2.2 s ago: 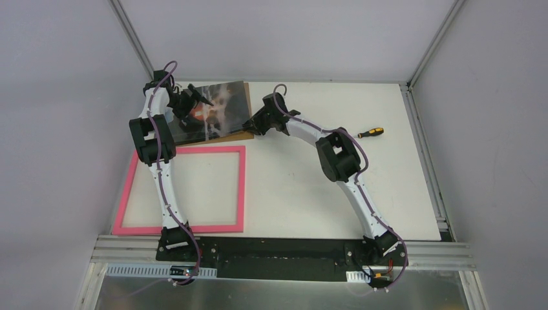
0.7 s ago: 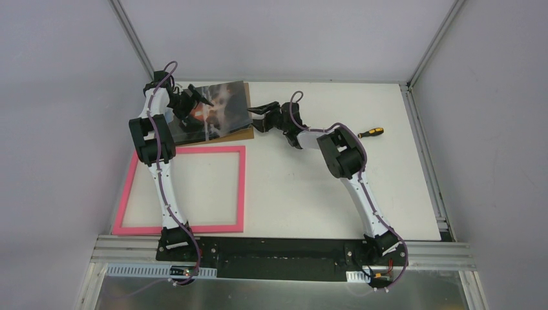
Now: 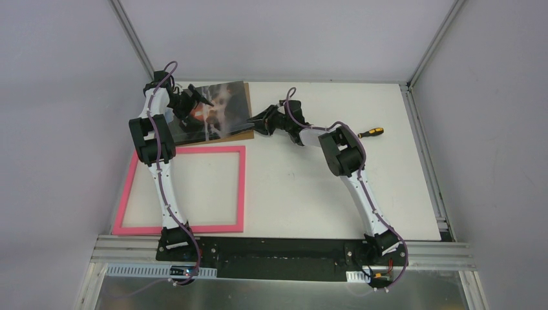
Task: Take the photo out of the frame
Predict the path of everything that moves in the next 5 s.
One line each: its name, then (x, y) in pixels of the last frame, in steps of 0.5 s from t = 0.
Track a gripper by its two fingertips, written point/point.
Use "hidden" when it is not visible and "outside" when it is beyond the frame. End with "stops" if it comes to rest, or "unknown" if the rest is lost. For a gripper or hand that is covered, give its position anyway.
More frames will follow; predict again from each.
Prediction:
sunset landscape photo: (205, 113) (205, 113) (205, 113) (205, 113) (206, 113) (206, 115) (207, 115) (208, 115) (208, 118) (205, 125) (202, 123)
robot's left gripper: (202, 124)/(213, 107) (202, 124)/(213, 107) (202, 124)/(213, 107) (202, 124)/(213, 107) (201, 123)/(213, 106) (200, 120)/(215, 104) (203, 126)/(222, 116) (212, 126)/(229, 125) (214, 126)/(232, 119) (195, 128)/(210, 108) (190, 116)/(204, 93)
robot's right gripper: (247, 121)/(248, 127) (247, 127)/(248, 130) (247, 130)/(248, 132) (248, 130)/(248, 130) (248, 132)/(248, 132) (249, 133)/(249, 133) (247, 129)/(247, 129) (247, 128)/(247, 128) (246, 124)/(246, 124) (241, 115)/(241, 115) (233, 114)/(233, 114)

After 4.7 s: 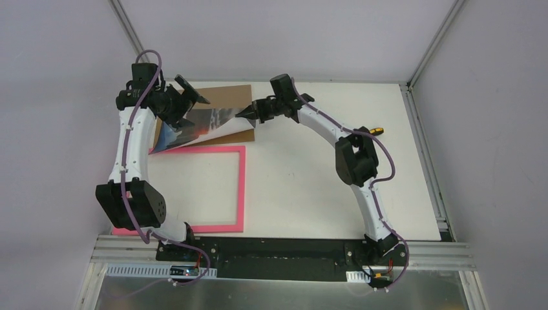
sunset landscape photo: (203, 128) (202, 119) (200, 111) (213, 117) (230, 139) (226, 140) (219, 129) (212, 115) (206, 104) (205, 110) (204, 114)
robot's left gripper: (193, 123)/(208, 102) (184, 108)/(198, 84) (159, 88)/(176, 64) (163, 86)/(182, 64) (181, 110)/(200, 89) (196, 157)/(211, 134) (192, 151)/(207, 127) stops
robot's right gripper: (237, 116)/(237, 117) (231, 107)/(231, 108) (219, 68)/(219, 68) (228, 53)/(228, 53) (281, 102)/(281, 102) (270, 118)/(270, 118) (258, 118)/(258, 118) (247, 117)/(247, 117) (239, 121)/(239, 121) (243, 130)/(244, 132) (264, 146)/(279, 157)

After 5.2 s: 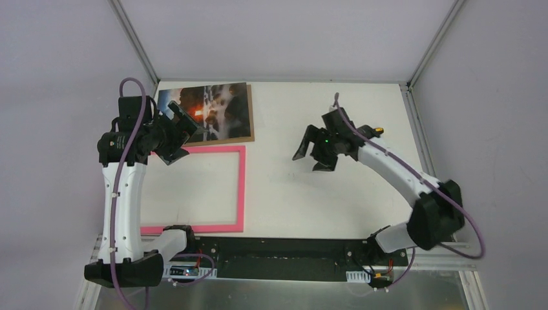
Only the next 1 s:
robot's left gripper: (187, 151)/(206, 129) (184, 145)/(204, 128) (162, 129)/(187, 118)
robot's right gripper: (294, 158)/(313, 168) (358, 170)/(383, 182) (414, 167)/(441, 185)

